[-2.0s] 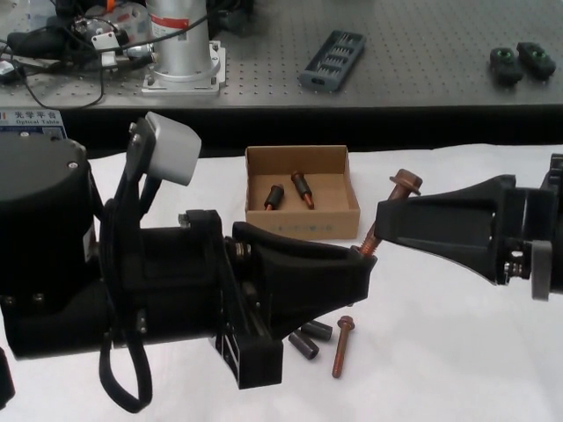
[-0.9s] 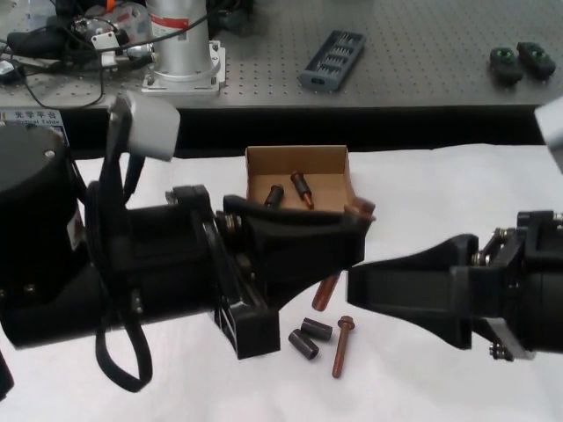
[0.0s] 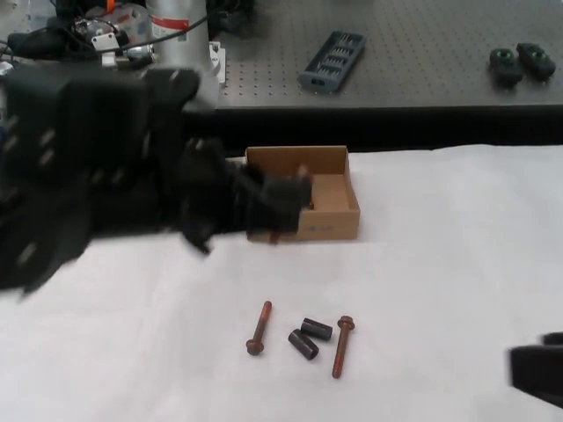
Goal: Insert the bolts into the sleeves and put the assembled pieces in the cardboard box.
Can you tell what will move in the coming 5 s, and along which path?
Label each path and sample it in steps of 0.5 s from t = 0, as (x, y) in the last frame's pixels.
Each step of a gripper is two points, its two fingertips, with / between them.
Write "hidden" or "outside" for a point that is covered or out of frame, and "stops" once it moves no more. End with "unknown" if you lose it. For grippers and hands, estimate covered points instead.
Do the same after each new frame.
copper-colored bolt: (289, 205) (298, 158) (289, 190) (289, 197) stops
black sleeve: (295, 193) (303, 149) (289, 187) (289, 196) stops
bolt with black sleeve: (303, 189) (303, 189) (304, 190) (319, 186) (323, 186) (316, 188) (305, 189) stops
left gripper: (301, 200)/(294, 187) (307, 156)/(299, 144) (295, 191)/(284, 180) (307, 169)/(283, 159) (263, 195)/(248, 172) (183, 242)/(181, 221) (77, 303)/(111, 271) (3, 348)/(81, 285) (1, 349)/(80, 286) (0, 352)/(80, 286) (0, 353)/(80, 287)
right gripper: (510, 369)/(519, 358) outside outside outside outside outside outside outside (332, 374)/(359, 378) (335, 349)/(361, 355) (336, 334)/(362, 342)

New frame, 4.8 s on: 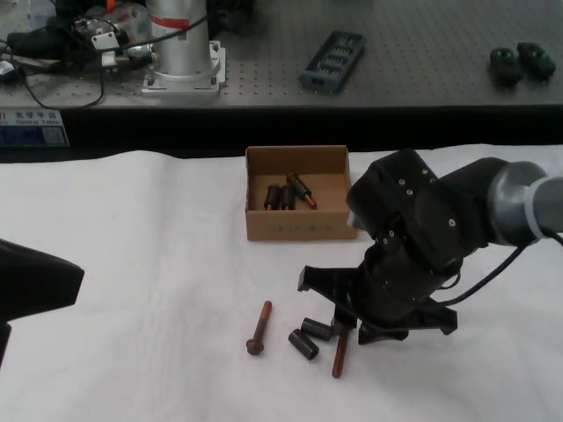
copper-colored bolt: (342, 346) (342, 346) (353, 353) (378, 363) (422, 373) (467, 381) (511, 390) (537, 396) (535, 399) (533, 402) (532, 404)
left gripper: (0, 353)/(80, 287) (0, 353)/(80, 287) (0, 356)/(80, 287) (11, 372)/(90, 290) (62, 386)/(133, 298) (152, 370)/(201, 305) (242, 353)/(270, 312) (299, 347)/(312, 320) (302, 357)/(316, 327) (304, 356)/(316, 327) (298, 343)/(308, 319)
right gripper: (337, 330)/(362, 338) (335, 341)/(362, 347) (346, 349)/(358, 350) (369, 357)/(383, 357) (411, 365)/(426, 362) (455, 377)/(467, 371) (499, 389)/(509, 379) (524, 398)/(533, 386) (521, 401)/(530, 389) (520, 404)/(529, 392) (519, 405)/(528, 393)

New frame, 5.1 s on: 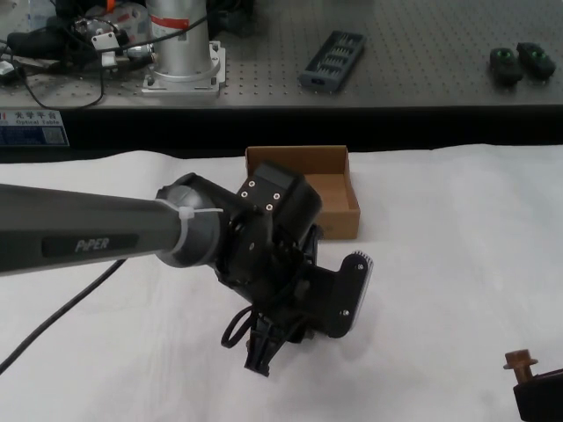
copper-colored bolt: (532, 404) (532, 404) (531, 402) (525, 389) (483, 294) (433, 209) (391, 165) (391, 162) (391, 161) stops
black sleeve: hidden hidden hidden hidden (307, 280) (322, 275) (347, 266) (356, 247) (359, 240) (363, 229) (357, 237)
left gripper: (296, 340)/(306, 316) (299, 337)/(307, 319) (313, 337)/(320, 320) (313, 309)/(319, 292) (311, 294)/(308, 275) (330, 295)/(319, 274) (359, 292)/(347, 270) (368, 273)/(356, 252) (372, 266)/(359, 245) (376, 255)/(363, 234) (370, 262)/(358, 242)
right gripper: (519, 405)/(528, 393) (519, 405)/(528, 393) (517, 403)/(526, 391) (511, 389)/(520, 378) (471, 289)/(480, 279) (423, 201)/(433, 191) (383, 156)/(393, 145) (383, 152)/(393, 142) (383, 150)/(393, 140) (386, 146)/(397, 136) (382, 145)/(392, 136)

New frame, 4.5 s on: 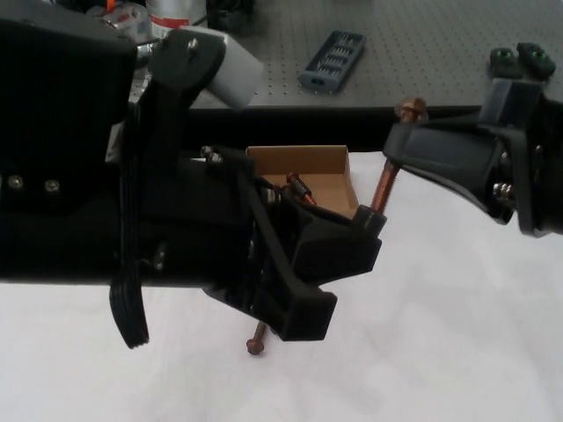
copper-colored bolt: (394, 157) (390, 157) (386, 156) (383, 156) (383, 157) (382, 159) (379, 164) (376, 168) (376, 178) stops
black sleeve: (363, 229) (357, 237) (351, 246) (348, 248) (350, 239) (354, 232) (354, 233) (354, 235) (351, 244) (337, 230) (337, 225)
left gripper: (376, 255)/(363, 234) (370, 262)/(358, 242) (364, 270)/(352, 250) (361, 270)/(349, 251) (364, 260)/(350, 242) (368, 254)/(355, 235) (367, 256)/(355, 237) (367, 258)/(355, 238) (363, 267)/(352, 247) (350, 253)/(338, 234) (350, 248)/(338, 229)
right gripper: (386, 146)/(397, 136) (382, 145)/(392, 136) (377, 145)/(388, 135) (374, 144)/(385, 135) (374, 145)/(385, 136) (374, 147)/(384, 138) (369, 154)/(380, 144) (365, 161)/(376, 151) (365, 171)/(376, 162) (369, 176)/(380, 165) (367, 177)/(377, 166)

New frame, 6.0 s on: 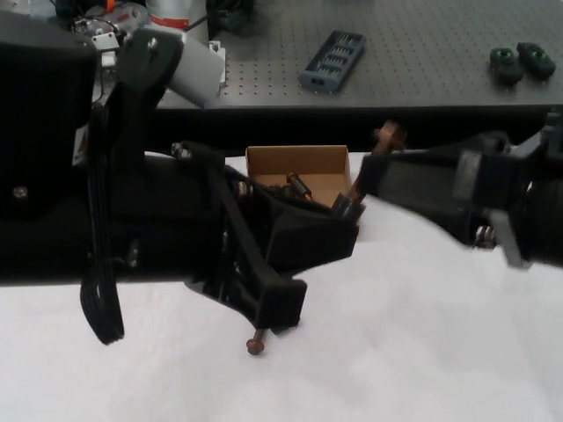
copper-colored bolt: (366, 177) (344, 213) (331, 233) (308, 210) (296, 175) (294, 159) (285, 185) (280, 189) stops
black sleeve: (340, 219) (338, 219) (336, 219) (315, 195) (304, 161) (299, 151) (289, 182) (285, 186) stops
left gripper: (355, 241)/(341, 222) (353, 237)/(340, 220) (353, 235)/(340, 218) (326, 212)/(313, 197) (309, 175)/(298, 162) (303, 159)/(294, 148) (292, 179)/(283, 165) (287, 158)/(277, 139) (276, 160)/(267, 136) (232, 237)/(230, 210) (105, 420)/(130, 400)
right gripper: (360, 178)/(370, 167) (341, 189)/(353, 177) (330, 193)/(341, 180) (446, 279)/(458, 265) (515, 331)/(528, 316) outside outside outside outside outside outside

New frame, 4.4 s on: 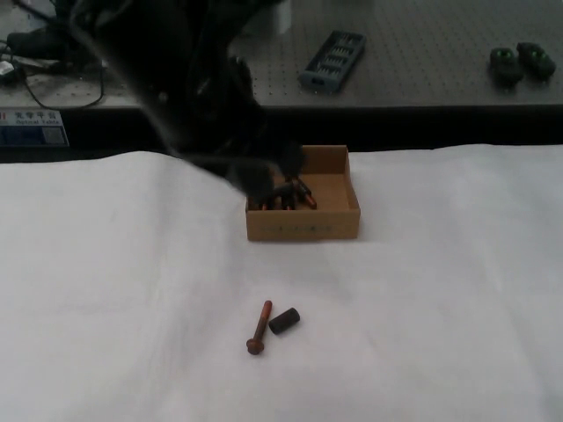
left gripper: (262, 191)/(254, 162) (110, 420)/(132, 402) (84, 420)/(121, 392) (57, 420)/(111, 382) (57, 420)/(112, 381) (57, 420)/(112, 381) (58, 420)/(112, 381) (59, 420)/(114, 378) (62, 420)/(116, 374) stops
right gripper: outside outside outside (362, 420)/(321, 348) (346, 323)/(328, 288) (323, 320)/(308, 288) (305, 327)/(291, 297) (290, 303)/(278, 276) (284, 309)/(269, 284) (283, 320)/(267, 297) (287, 325)/(273, 304)

